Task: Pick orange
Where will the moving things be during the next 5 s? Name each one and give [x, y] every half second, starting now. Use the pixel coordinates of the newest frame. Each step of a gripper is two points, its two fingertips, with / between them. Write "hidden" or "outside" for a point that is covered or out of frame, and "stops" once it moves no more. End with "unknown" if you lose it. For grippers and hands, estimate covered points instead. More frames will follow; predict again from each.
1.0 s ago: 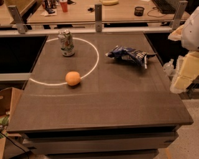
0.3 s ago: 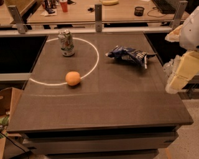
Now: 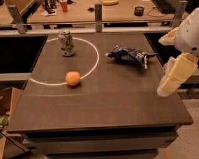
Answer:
robot gripper: [160, 93]/[160, 42] [140, 106]/[144, 46] [117, 113]/[127, 50] [95, 116]/[111, 55] [84, 117]/[103, 60] [79, 116]/[100, 62] [77, 112]/[102, 64] [79, 106]/[108, 67] [78, 100]/[109, 67] [75, 95]/[104, 64] [69, 92]/[99, 63]

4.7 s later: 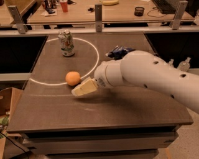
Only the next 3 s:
robot gripper: [73, 93]/[103, 63] [67, 92]/[98, 63] [62, 92]/[92, 63] [59, 95]/[85, 63] [59, 94]/[80, 65] [61, 89]/[76, 68] [63, 84]/[71, 71]

